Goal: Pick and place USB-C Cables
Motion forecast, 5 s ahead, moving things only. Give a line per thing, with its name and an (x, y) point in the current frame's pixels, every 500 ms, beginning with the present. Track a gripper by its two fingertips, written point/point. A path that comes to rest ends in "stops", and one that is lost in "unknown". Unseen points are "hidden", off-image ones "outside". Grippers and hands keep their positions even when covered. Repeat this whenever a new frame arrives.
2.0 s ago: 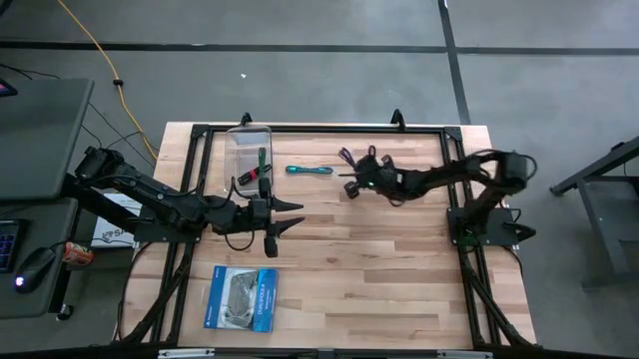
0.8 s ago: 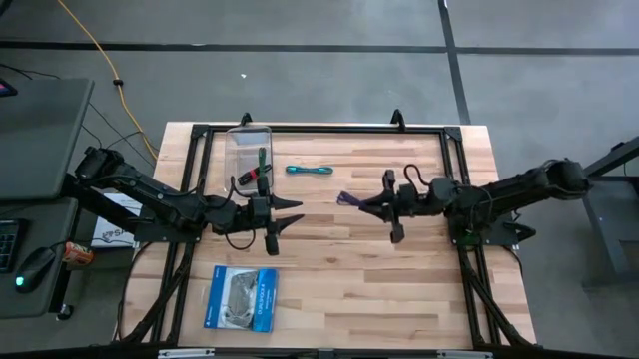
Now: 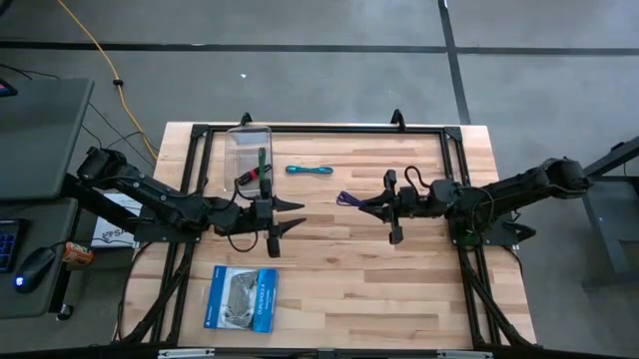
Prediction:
purple coiled cable: (355, 202) (352, 203) (329, 214) (322, 214) (318, 214) (318, 214) (313, 214) (286, 214) (277, 215) hidden hidden
robot's left gripper: (305, 208)/(307, 218) (311, 201)/(314, 219) (322, 202)/(326, 220) (322, 206)/(325, 220) (324, 212)/(324, 213) (324, 212)/(324, 212) (323, 212)/(323, 212) (294, 209)/(294, 209) (284, 212)/(284, 212) (283, 203)/(283, 203) (253, 135)/(253, 135)
robot's right gripper: (358, 207)/(358, 206) (354, 208)/(354, 207) (331, 217)/(330, 216) (319, 222)/(319, 221) (319, 221)/(319, 220) (319, 225)/(318, 212) (322, 226)/(320, 207) (357, 201)/(360, 183) (375, 209)/(374, 190) stops

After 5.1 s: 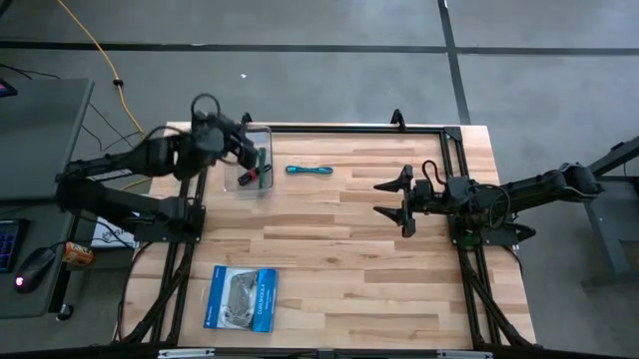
robot's left gripper: (247, 126)/(247, 126) (247, 122)/(247, 122) (255, 149)/(255, 149) (258, 154)/(258, 154) (246, 161)/(246, 161) (253, 157)/(254, 157) (250, 155)/(255, 158) (248, 155)/(257, 159) (250, 151)/(258, 155) (254, 112)/(263, 116) (289, 129)/(295, 136)

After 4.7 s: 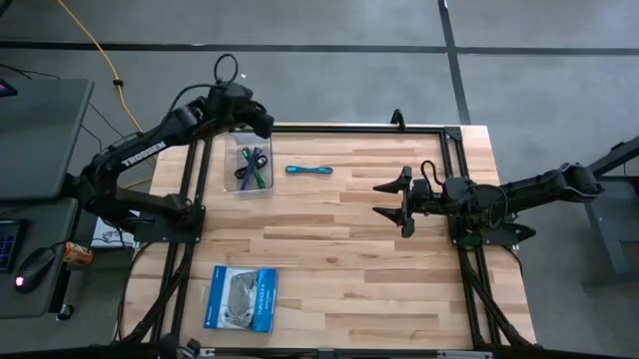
robot's left gripper: (256, 107)/(265, 112) (304, 157)/(307, 168) (300, 211)/(301, 226) (302, 194)/(304, 206) (302, 194)/(304, 206) (302, 194)/(304, 206) (303, 175)/(309, 184) (311, 163)/(316, 171) (309, 166)/(315, 173) (305, 166)/(311, 173) (305, 176)/(309, 183)

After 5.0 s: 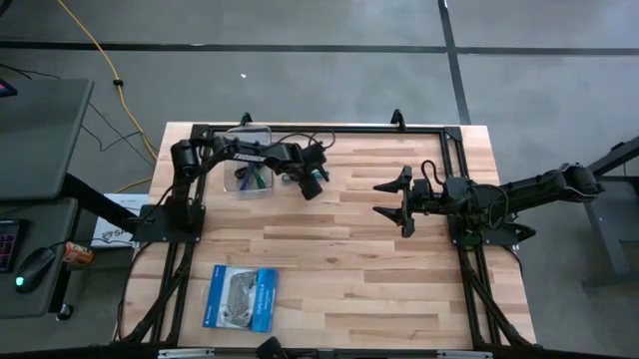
teal coiled cable: (306, 176) (306, 178) (324, 171) (343, 158) (335, 167) (321, 214) (310, 212) (299, 202) (288, 193) (261, 167) (256, 135)
robot's left gripper: (305, 176)/(309, 183) (307, 179)/(307, 180) (320, 174)/(320, 174) (346, 159)/(346, 159) (336, 166)/(336, 166) (330, 219)/(330, 219) (295, 216)/(295, 216) (292, 211)/(292, 211) (292, 201)/(292, 201) (262, 166)/(262, 166) (259, 138)/(259, 138)

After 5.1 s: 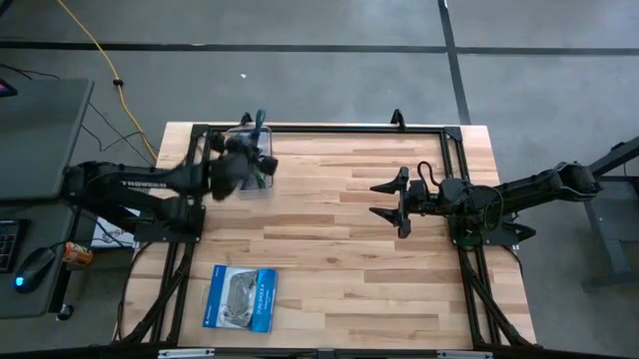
teal coiled cable: (256, 131) (247, 126) (246, 159) (245, 163) (245, 163) (246, 165) (246, 166) stops
robot's left gripper: (258, 133)/(258, 133) (247, 128)/(247, 128) (247, 154)/(247, 154) (247, 161)/(247, 161) (246, 160)/(248, 161) (244, 159)/(250, 162) (243, 158)/(252, 162) (254, 146)/(263, 150) (246, 121)/(256, 125) (288, 150)/(292, 159) (289, 205)/(288, 219)

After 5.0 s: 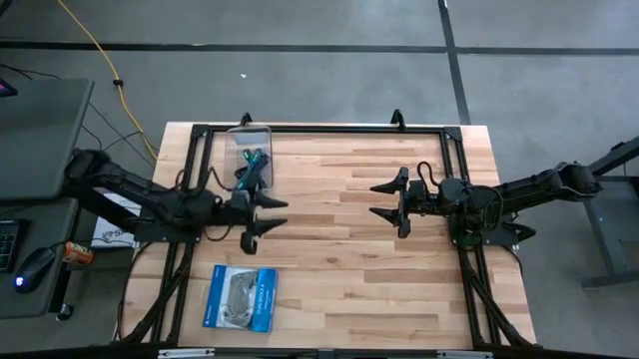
robot's left gripper: (289, 205)/(288, 219) (286, 198)/(288, 212) (279, 194)/(281, 204) (261, 170)/(261, 175) (261, 178)/(261, 178) (249, 181)/(249, 181) (253, 195)/(253, 195) (255, 203)/(255, 203) (252, 198)/(252, 198) stops
robot's right gripper: (369, 208)/(370, 190) (369, 208)/(370, 190) (369, 209)/(369, 190) (369, 209)/(369, 190) (369, 209)/(369, 190) (369, 209)/(369, 191) (369, 209)/(369, 191) (369, 209)/(369, 191) (369, 209)/(369, 191) (369, 204)/(370, 188) (375, 196)/(375, 195)

